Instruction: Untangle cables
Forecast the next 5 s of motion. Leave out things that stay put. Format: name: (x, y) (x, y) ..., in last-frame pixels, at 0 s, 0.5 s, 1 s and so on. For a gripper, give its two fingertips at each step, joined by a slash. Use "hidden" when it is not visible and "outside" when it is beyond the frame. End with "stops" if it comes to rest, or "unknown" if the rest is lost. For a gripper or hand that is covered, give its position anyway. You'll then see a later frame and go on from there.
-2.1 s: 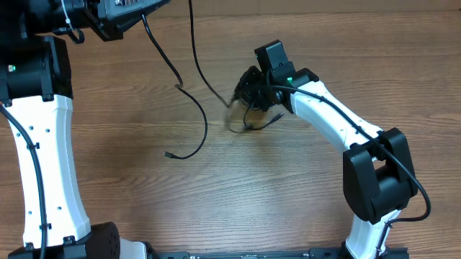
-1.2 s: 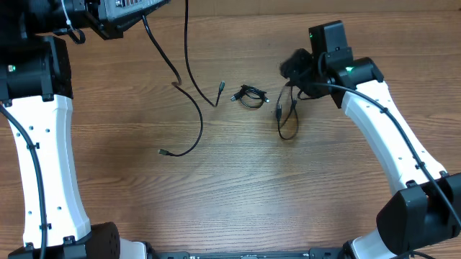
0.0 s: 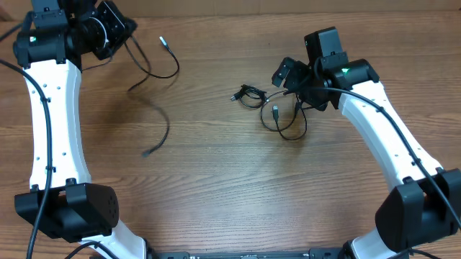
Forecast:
long thick black cable: (150, 85) (88, 65) (50, 76) hidden (8, 85) (33, 91) (67, 77) (75, 71) (72, 72) (71, 72) (68, 62)
robot's left gripper: (132, 26)/(132, 26) outside (5, 4)/(5, 4) outside (13, 12)/(13, 12) (53, 43)/(89, 46) (78, 39)/(112, 27) (47, 129)/(62, 95) (54, 157)/(64, 126) (48, 142)/(53, 132) (14, 94)/(14, 94)
robot's right gripper: (275, 79)/(305, 96) (268, 93)/(294, 108) (268, 95)/(294, 109) (267, 95)/(294, 108) (268, 98)/(295, 111) (268, 101)/(295, 114) stops

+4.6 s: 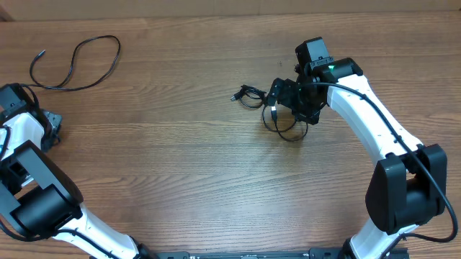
long thick black cable: (71, 72) (67, 60) (70, 61) (72, 66) (71, 66) (73, 64) (75, 62) stops
robot's left gripper: (48, 138)/(50, 133) (3, 68)/(3, 67) (20, 84)/(48, 63) (40, 109)/(62, 83) (47, 108)/(47, 108) (50, 98)/(50, 98) (51, 74)/(51, 74) (10, 46)/(10, 46) (45, 55)/(52, 46) (160, 76)/(194, 66) (130, 150)/(173, 143)
robot's right gripper: (267, 103)/(295, 116) (267, 103)/(295, 116) (267, 104)/(295, 117) (267, 104)/(295, 117) (266, 103)/(295, 116) (267, 104)/(295, 117) (265, 106)/(293, 119) (271, 107)/(301, 121) (326, 96)/(358, 115) (334, 95)/(368, 114) (334, 90)/(368, 108)

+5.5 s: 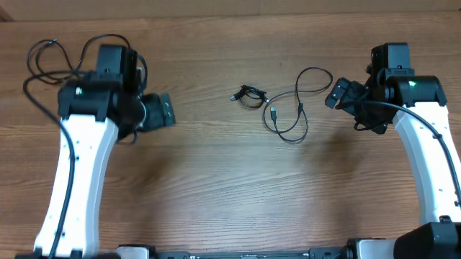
long thick black cable: (77, 60) (77, 60) (77, 60) (74, 59) (68, 54) stops
robot's left gripper: (135, 129)/(169, 117) (105, 91)/(105, 91) (104, 85)/(104, 85) (106, 87)/(106, 87) (95, 75)/(95, 75) (86, 92)/(86, 92) (41, 104)/(41, 104) (47, 79)/(47, 79) (49, 84)/(49, 84) (101, 98)/(122, 74) (178, 106)/(212, 103)
robot's right gripper: (328, 101)/(361, 119) (326, 101)/(358, 119) (324, 102)/(356, 119) (324, 100)/(356, 118) (324, 100)/(356, 117) (324, 103)/(356, 120) (324, 103)/(356, 121) (324, 106)/(357, 124) (324, 108)/(357, 125) (324, 105)/(356, 122) (304, 120)/(329, 135)

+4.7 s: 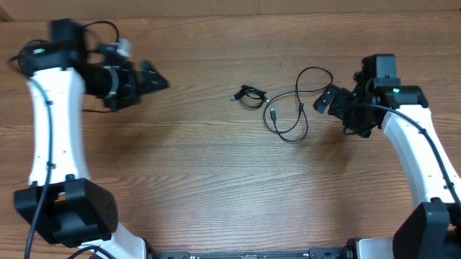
thin black USB cable: (294, 106) (294, 106) (295, 108) (295, 112) (293, 123) (287, 128) (281, 132) (251, 129) (215, 123) (166, 112) (111, 96)
robot's left gripper: (142, 100)/(168, 85) (192, 107)/(227, 108) (191, 109)/(226, 109) (190, 110)/(226, 110) (195, 112)/(231, 111) (213, 115)/(246, 107) (227, 121)/(256, 114) (250, 118)/(251, 118) (199, 105)/(199, 105) (103, 92)/(103, 91) (48, 77)/(48, 77)
robot's right gripper: (315, 106)/(344, 123) (298, 129)/(317, 139) (302, 137)/(304, 139) (311, 120)/(311, 120) (317, 110)/(317, 110) (305, 111)/(305, 111) (305, 108)/(305, 108) (304, 111)/(304, 111) (292, 112)/(294, 113) (286, 120)/(291, 122) (291, 126)/(297, 128)

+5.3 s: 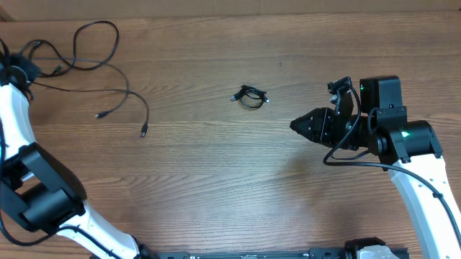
thin black USB cable: (88, 88) (90, 92) (92, 96) (89, 96) (85, 97) (68, 97) (61, 99) stops
robot's left gripper: (20, 74)/(20, 74) outside/(3, 103) (41, 110)/(59, 93) (33, 132)/(51, 113) (38, 118)/(38, 118) (8, 97)/(8, 97) outside/(9, 98) (61, 101)/(82, 82) (108, 109)/(134, 94) (108, 109)/(115, 103) (109, 103)/(111, 102)

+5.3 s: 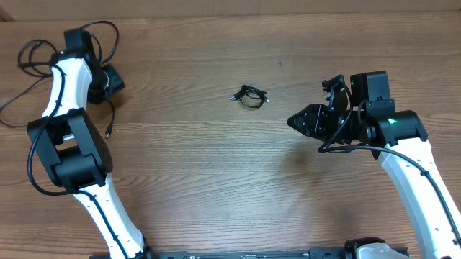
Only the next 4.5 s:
small coiled black cable: (250, 96) (250, 96) (250, 96) (250, 96) (250, 96) (257, 98) (266, 91) (269, 109) (279, 120) (280, 120)
robot's left gripper: (108, 97)/(121, 88) (184, 79)/(210, 67) (225, 79)/(253, 70) (247, 91)/(273, 78) (245, 93)/(264, 83) (253, 94)/(254, 94) (261, 89)/(261, 89) (265, 107)/(265, 107) (276, 115)/(276, 115) (274, 115)/(274, 115)
robot's right gripper: (290, 123)/(300, 126) (288, 121)/(304, 125) (286, 121)/(307, 128) (285, 121)/(306, 128) (285, 122)/(306, 129) (285, 122)/(306, 130) (285, 123)/(307, 131) (280, 125)/(301, 134) (287, 126)/(313, 135) (288, 125)/(315, 137)

